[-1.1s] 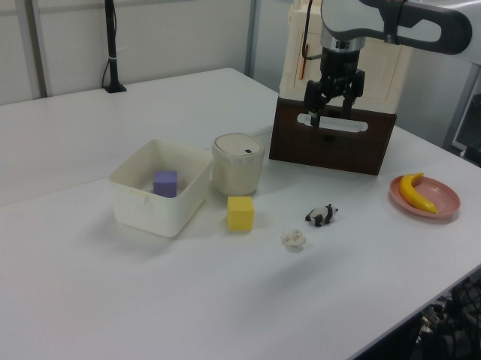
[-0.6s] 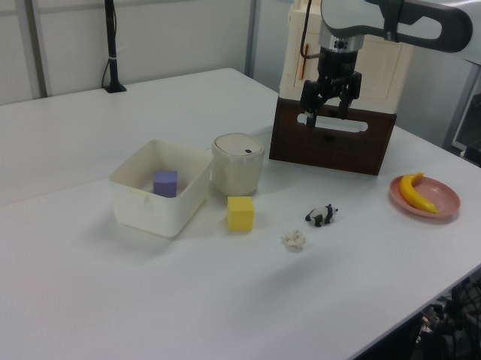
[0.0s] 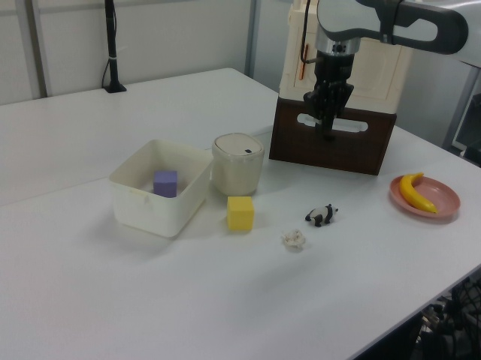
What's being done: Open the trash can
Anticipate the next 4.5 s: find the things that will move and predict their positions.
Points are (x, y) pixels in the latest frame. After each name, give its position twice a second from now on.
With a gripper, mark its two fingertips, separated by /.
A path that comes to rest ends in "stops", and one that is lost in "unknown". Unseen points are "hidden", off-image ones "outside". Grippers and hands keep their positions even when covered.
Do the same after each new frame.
cream trash can lid: (238, 144) (238, 144) (238, 144) (238, 144) (238, 144) (238, 144) (236, 135) (232, 121) stops
gripper: (327, 130)/(319, 133) (320, 135)/(320, 135) (298, 134)/(298, 134) (272, 131)/(272, 131) (252, 133)/(252, 133) (241, 148)/(241, 148) (242, 132)/(242, 132) (269, 115)/(269, 115) (313, 123)/(309, 124) (328, 117)/(303, 127)

